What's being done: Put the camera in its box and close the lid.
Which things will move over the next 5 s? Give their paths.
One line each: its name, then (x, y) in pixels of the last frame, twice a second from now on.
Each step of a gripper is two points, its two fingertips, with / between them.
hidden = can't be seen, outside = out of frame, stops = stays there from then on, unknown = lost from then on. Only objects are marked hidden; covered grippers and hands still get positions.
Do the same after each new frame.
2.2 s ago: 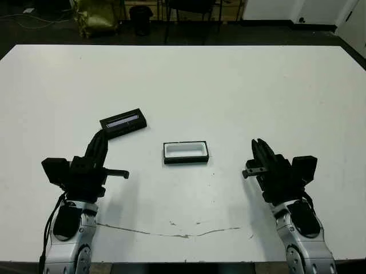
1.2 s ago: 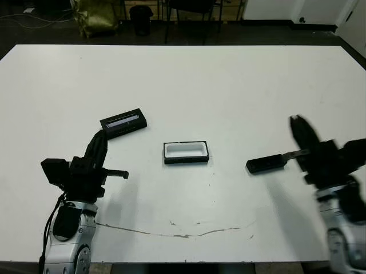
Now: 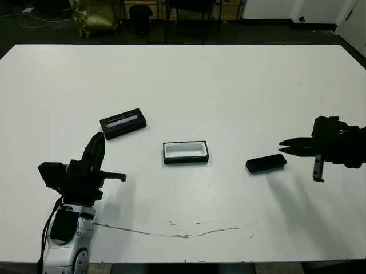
right gripper: (278, 150)/(278, 144) (287, 159)/(286, 153) (288, 164)/(287, 158) (289, 171)/(287, 165) (287, 178)/(286, 172) (287, 180)/(286, 175) (289, 178)/(288, 173) (288, 173)/(287, 168) (287, 168)/(285, 163) (287, 160)/(286, 156) (285, 163)/(284, 158)

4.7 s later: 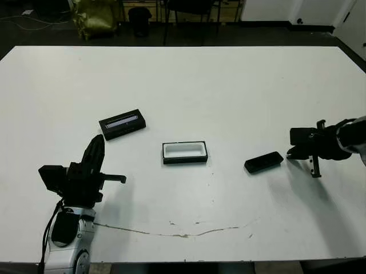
black pocket camera: (264, 162) (261, 163) (260, 163) (260, 163) (260, 163) (260, 163) (260, 163) (259, 163) (254, 163) (244, 159) (234, 156)
right gripper: (287, 158)/(287, 153) (284, 166)/(283, 161) (283, 170)/(282, 164) (280, 173)/(279, 167) (275, 178)/(274, 172) (270, 183)/(269, 177) (278, 184)/(276, 178) (280, 178)/(279, 173) (270, 163)/(269, 159) (252, 153)/(251, 149) (234, 142)/(234, 138)

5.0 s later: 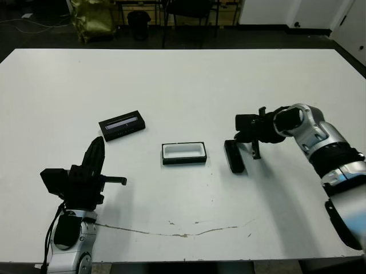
right gripper: (234, 142)/(234, 138) (226, 141)/(226, 137) (217, 141)/(218, 136) (248, 123)/(252, 120) (259, 82)/(265, 79) (256, 114)/(261, 111) (251, 135)/(255, 131) (236, 156)/(252, 139) (228, 163)/(247, 143) (225, 159)/(240, 143) (222, 155)/(233, 144)

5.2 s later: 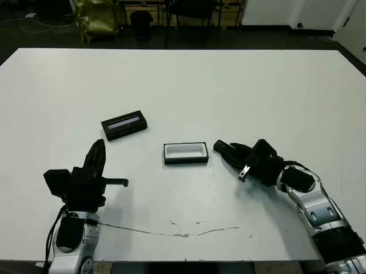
black pocket camera: (232, 154) (235, 142) (239, 130) (239, 118) (216, 119) (195, 130) (192, 140) (188, 146) (183, 147) (185, 145) (188, 141)
right gripper: (221, 153)/(230, 144) (224, 143)/(234, 132) (228, 132)/(237, 121) (228, 122)/(237, 110) (205, 125)/(211, 110) (187, 138)/(189, 122) (185, 148)/(185, 132) (183, 153)/(180, 137) (178, 154)/(175, 139) (179, 152)/(177, 136) (183, 149)/(180, 133)

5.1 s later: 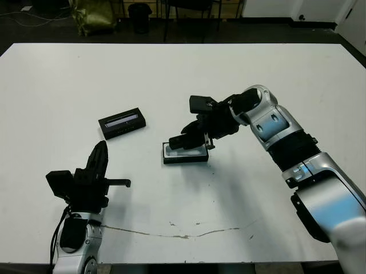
black pocket camera: (188, 140) (189, 145) (187, 147) (184, 149) stops
left gripper: (102, 141)/(106, 142) (102, 141)/(106, 142) (102, 141)/(106, 142) (102, 141)/(106, 142) (101, 141)/(105, 142) (101, 141)/(105, 142) (100, 141)/(104, 142) (100, 141)/(104, 141) (98, 127)/(104, 131) (97, 110)/(106, 118) (95, 92)/(107, 104)
right gripper: (184, 148)/(181, 132) (185, 153)/(182, 137) (183, 155)/(179, 139) (179, 155)/(176, 139) (177, 155)/(174, 137) (174, 152)/(172, 122) (176, 142)/(175, 103) (187, 105)/(199, 82) (208, 107)/(221, 92) (231, 120)/(241, 111) (254, 132)/(260, 130)

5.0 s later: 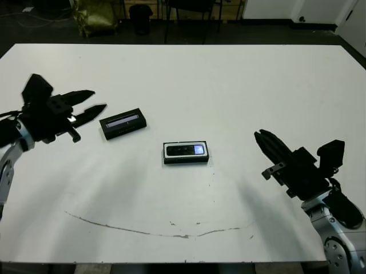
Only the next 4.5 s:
left gripper: (95, 92)/(107, 104) (98, 97)/(111, 115) (100, 101)/(115, 125) (102, 105)/(117, 132) (107, 110)/(122, 136) (110, 111)/(125, 137) (110, 111)/(125, 137) (111, 112)/(125, 139) (110, 115)/(124, 141) (107, 114)/(122, 140)
right gripper: (254, 132)/(260, 130) (254, 134)/(260, 132) (254, 136)/(259, 134) (254, 138)/(260, 136) (255, 139)/(260, 137) (255, 140)/(261, 138) (255, 141)/(260, 139) (254, 143)/(260, 141) (254, 144)/(260, 142) (255, 147)/(260, 144)

